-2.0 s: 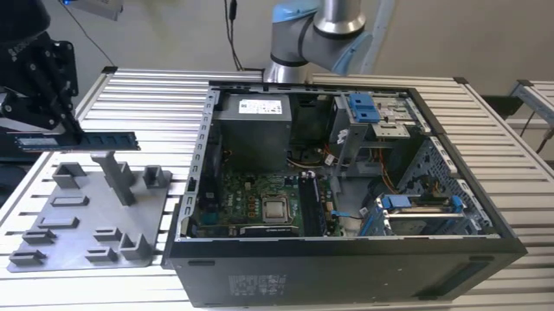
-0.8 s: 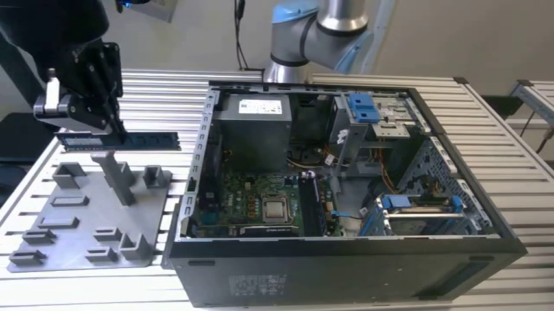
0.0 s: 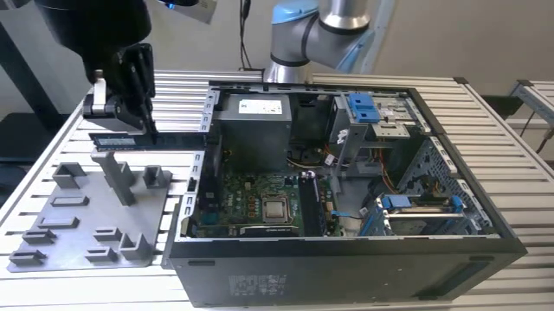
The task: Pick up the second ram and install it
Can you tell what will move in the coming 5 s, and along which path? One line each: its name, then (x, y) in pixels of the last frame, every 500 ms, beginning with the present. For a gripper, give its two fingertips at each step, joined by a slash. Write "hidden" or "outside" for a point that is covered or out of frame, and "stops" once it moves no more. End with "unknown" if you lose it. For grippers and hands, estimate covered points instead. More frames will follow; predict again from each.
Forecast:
RAM stick: (150, 142) (169, 142) (189, 142) (208, 142) (227, 142) (246, 142) (265, 142) (285, 142) (302, 142) (319, 142) (334, 142)
gripper: (148, 143)/(147, 145) (168, 142)/(167, 145) (187, 142)/(187, 144) (206, 142)/(206, 144) (225, 141)/(224, 144) (243, 141)/(243, 143) (261, 141)/(262, 143) (280, 140)/(280, 143) (298, 140)/(299, 142) (315, 140)/(316, 142) (330, 140)/(331, 142)

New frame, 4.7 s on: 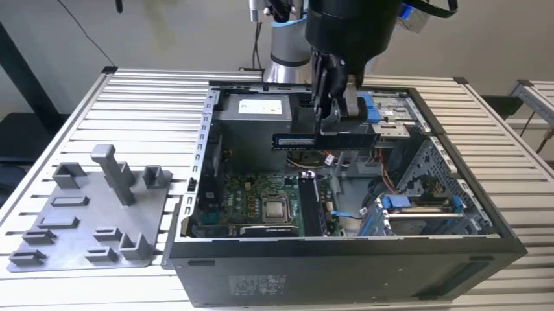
RAM stick: (326, 142) (339, 142) (343, 141) (344, 138) (341, 131) (338, 123) (336, 116) (334, 110) (332, 107) (331, 103) (330, 100)
gripper: (322, 140)/(322, 142) (335, 139)/(336, 142) (340, 139)/(341, 142) (339, 136)/(340, 138) (337, 128)/(338, 130) (334, 120)/(335, 122) (332, 113)/(333, 115) (330, 107)/(330, 109) (328, 101)/(328, 103) stops

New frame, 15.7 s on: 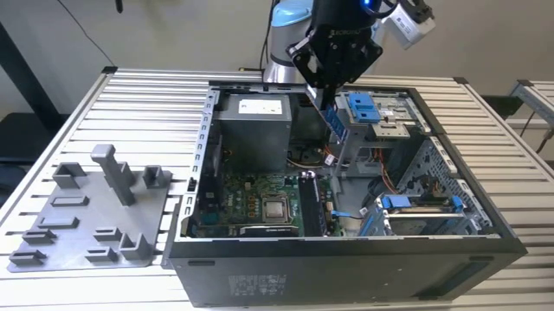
RAM stick: (326, 109) (326, 109) (325, 110) (325, 111) (324, 112) (324, 113) (324, 114) (324, 117) (324, 121) stops
gripper: (324, 105)/(321, 105) (324, 105)/(321, 106) (323, 106)/(321, 106) (323, 106)/(320, 106) (323, 107)/(320, 106) (323, 107)/(320, 107) (323, 109)/(320, 109) (323, 112)/(320, 112) stops

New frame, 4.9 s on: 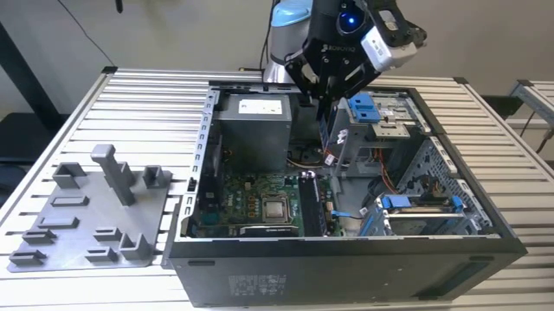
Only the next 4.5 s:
RAM stick: (324, 124) (323, 129) (322, 134) (322, 138) (321, 143) (320, 148) (319, 153) (318, 157) (316, 162) (315, 166)
gripper: (322, 116)/(319, 116) (321, 119)/(319, 119) (321, 123)/(318, 123) (320, 127)/(317, 127) (319, 132)/(317, 132) (319, 134)/(316, 134) (318, 136)/(315, 136) (316, 140)/(314, 140) (315, 144)/(313, 144) (314, 148)/(312, 148)

